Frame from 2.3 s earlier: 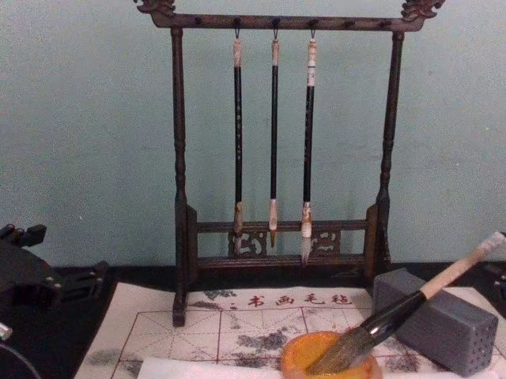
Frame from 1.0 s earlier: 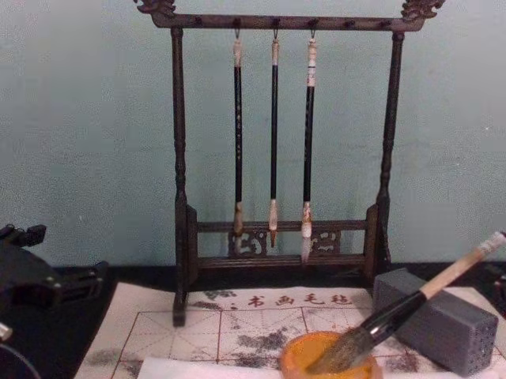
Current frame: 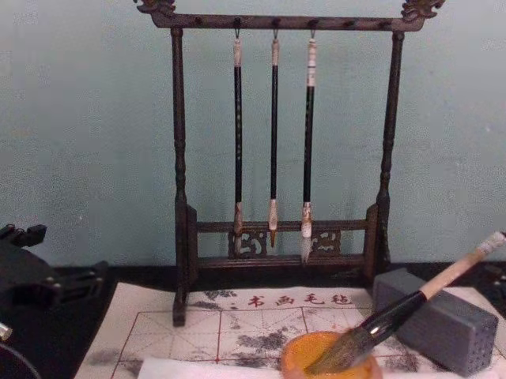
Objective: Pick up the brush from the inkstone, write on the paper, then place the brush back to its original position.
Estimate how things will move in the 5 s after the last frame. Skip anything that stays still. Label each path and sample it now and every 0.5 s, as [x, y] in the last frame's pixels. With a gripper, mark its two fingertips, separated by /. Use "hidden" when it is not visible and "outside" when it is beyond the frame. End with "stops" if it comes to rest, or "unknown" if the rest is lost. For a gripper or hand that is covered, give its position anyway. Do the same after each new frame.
large calligraphy brush: [405, 304] [405, 304] [405, 304] [405, 304] [405, 304] [405, 304] [405, 304] [405, 304] [405, 304] [403, 301] [401, 294]
right gripper: [487, 270]/[500, 286] [490, 270]/[501, 286] outside [464, 235]/[500, 275] [446, 232]/[495, 279] [445, 229]/[493, 279] [443, 226]/[491, 278] [443, 226]/[490, 278] [448, 235]/[481, 267] [453, 243]/[471, 258] [454, 239]/[465, 250]

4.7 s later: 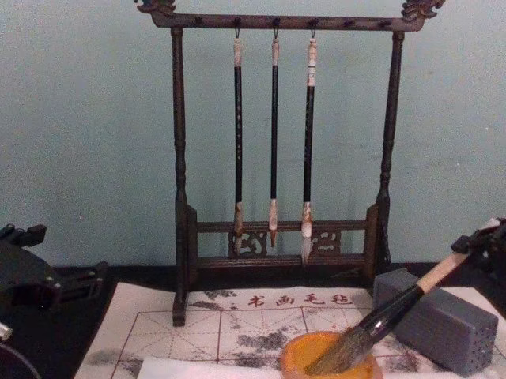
large calligraphy brush: [402, 299] [401, 290] [410, 245] [410, 218] [408, 209] [407, 216] [406, 223] [411, 232] [424, 241] [434, 232] [445, 223]
right gripper: [455, 246]/[466, 254] [453, 235]/[464, 248] [459, 185]/[469, 198] [449, 149]/[460, 160] [440, 138]/[450, 147] [435, 147]/[446, 154] [430, 155]/[443, 161] [433, 163]/[445, 169] [446, 171]/[459, 176] [460, 160]/[473, 165] [474, 149]/[488, 154]

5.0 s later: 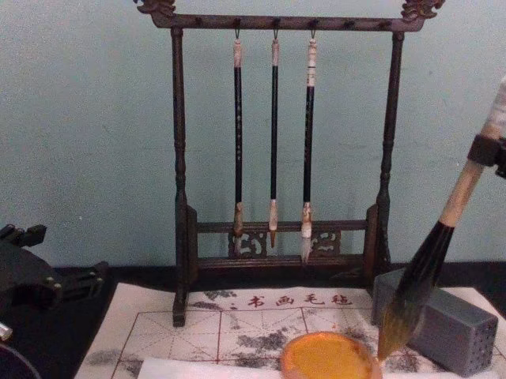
large calligraphy brush: [445, 223] [461, 251] [466, 261] [471, 272] [476, 282] [490, 303] [493, 319] [489, 332] [495, 341] [503, 361] [503, 352]
right gripper: [474, 149]/[488, 154] [489, 174]/[501, 179] [491, 186]/[503, 190] [494, 197]/[504, 201] [497, 208]/[504, 212] outside outside outside outside outside outside

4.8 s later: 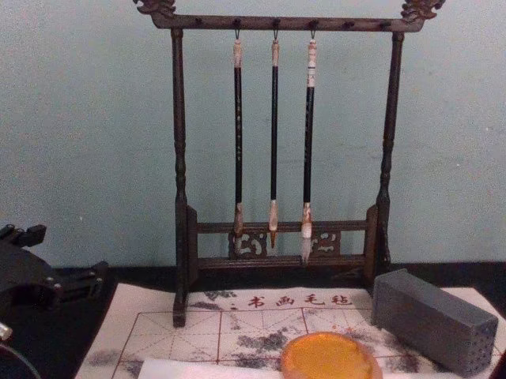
large calligraphy brush: [504, 366] [501, 330] [497, 293] [492, 224] [466, 195] [448, 199] [432, 226] [416, 254] [405, 275] [401, 287] [402, 293]
right gripper: outside outside outside outside [503, 117]/[504, 125] [489, 130]/[500, 141] [477, 161]/[488, 174] [464, 192]/[475, 206] [455, 217]/[466, 232] [451, 232]/[463, 247] [452, 239]/[464, 254]

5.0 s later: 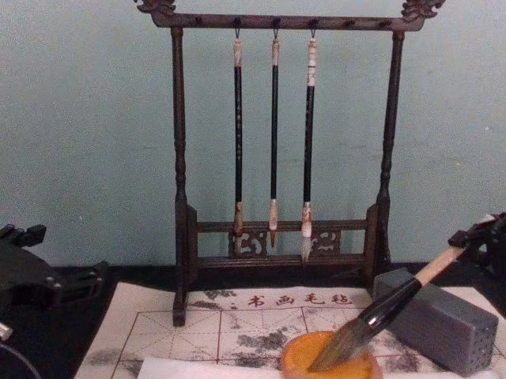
right gripper: [452, 239]/[464, 254] [450, 242]/[463, 257] [446, 235]/[470, 264] [442, 228]/[476, 270] [439, 221]/[482, 276] [440, 223]/[484, 278] [446, 243]/[482, 282] [452, 262]/[481, 286] [459, 281]/[479, 291] [452, 306]/[470, 316] [451, 310]/[470, 321]

